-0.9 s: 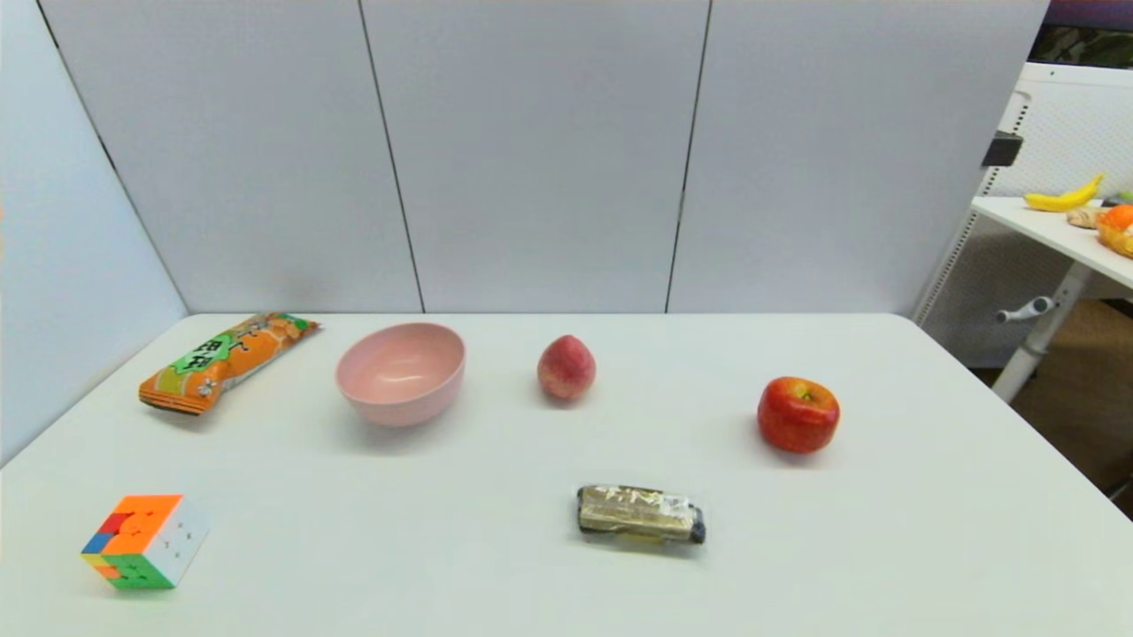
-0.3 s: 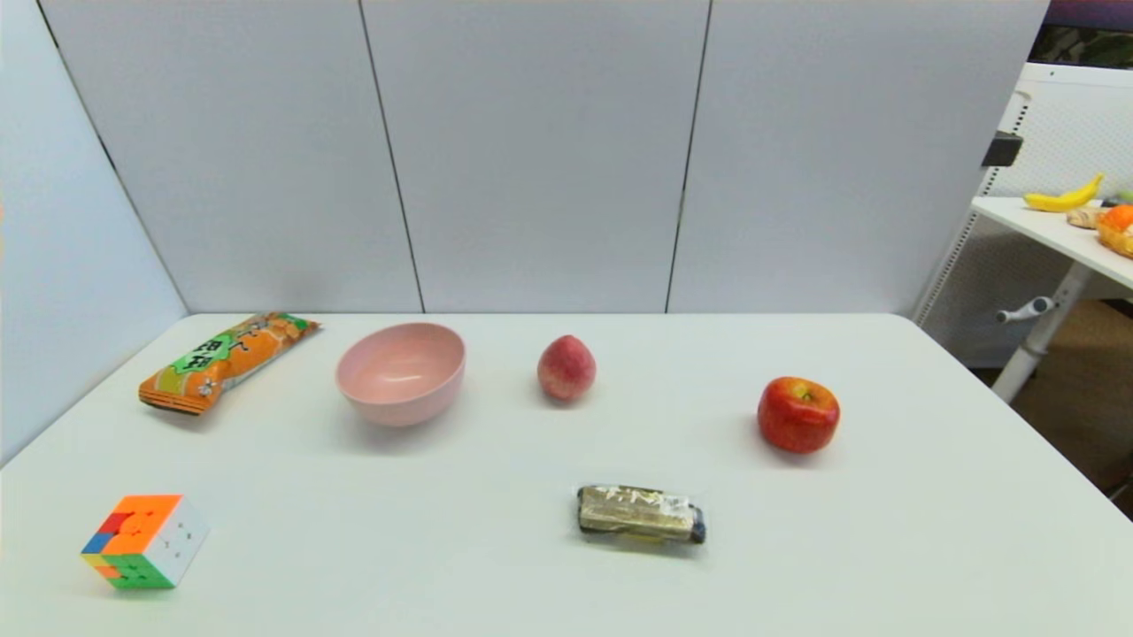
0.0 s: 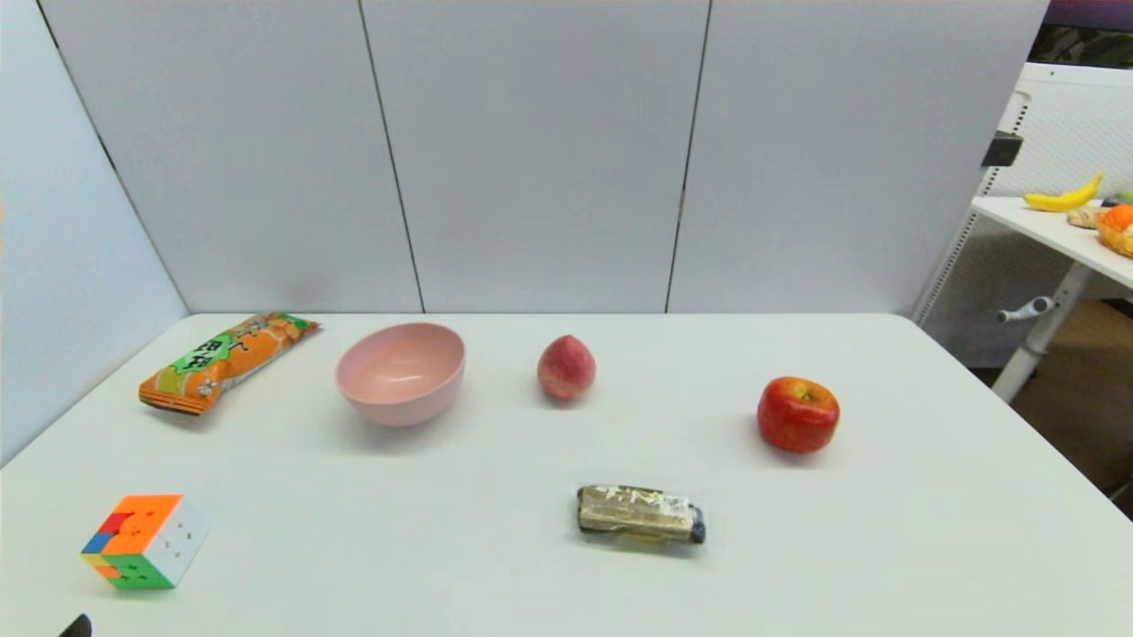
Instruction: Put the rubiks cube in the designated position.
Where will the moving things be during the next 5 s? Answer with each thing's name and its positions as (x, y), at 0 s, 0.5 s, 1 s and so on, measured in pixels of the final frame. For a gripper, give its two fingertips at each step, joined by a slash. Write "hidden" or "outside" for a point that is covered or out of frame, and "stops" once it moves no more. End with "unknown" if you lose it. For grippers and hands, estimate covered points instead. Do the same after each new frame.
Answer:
multicolored rubiks cube: (145, 541) (145, 541) (145, 541) (145, 541) (145, 541) (140, 543) (162, 521) (253, 474) (353, 434) (433, 405) (494, 382)
robot's left gripper: outside outside/(103, 435) (81, 422)/(196, 432) (92, 474)/(194, 490) (63, 520)/(166, 535) (80, 529)/(169, 540) (114, 530)/(165, 536) (227, 457)/(267, 466) (356, 422)/(392, 433) (433, 381)/(469, 390) (485, 371)/(525, 377)

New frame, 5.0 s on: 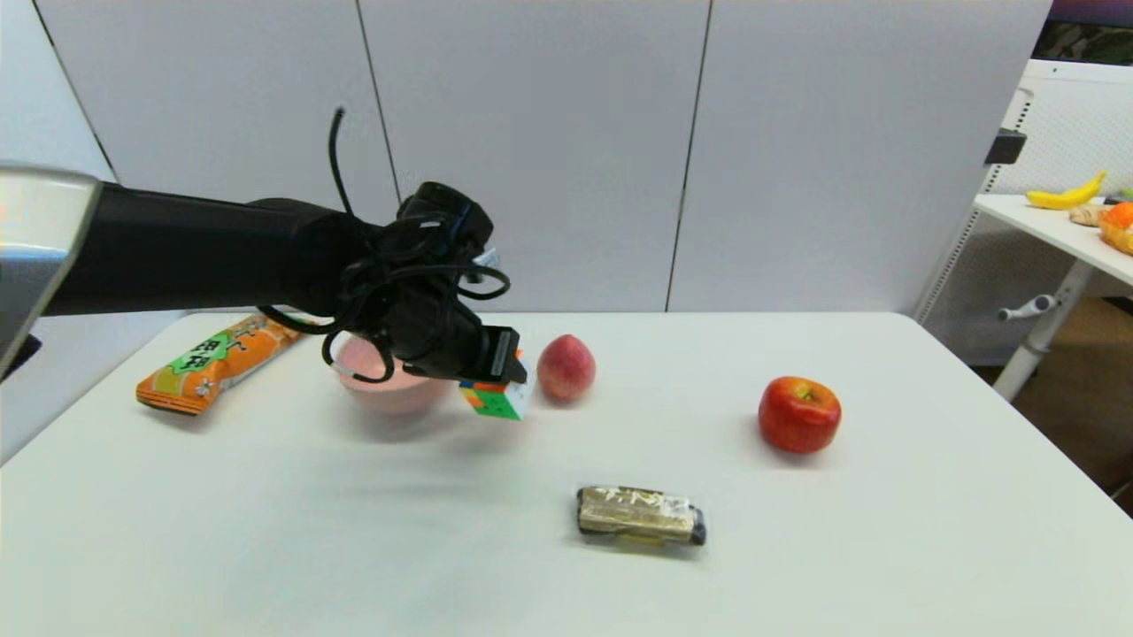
multicolored rubiks cube: (494, 382) (500, 360) (512, 366) stops
robot's left gripper: (485, 371)/(525, 377) (492, 347)/(530, 354) (503, 353)/(541, 360) (492, 350)/(542, 360) (483, 331)/(548, 343) (452, 259)/(536, 273) (231, 228)/(347, 272) outside/(131, 474) outside outside outside

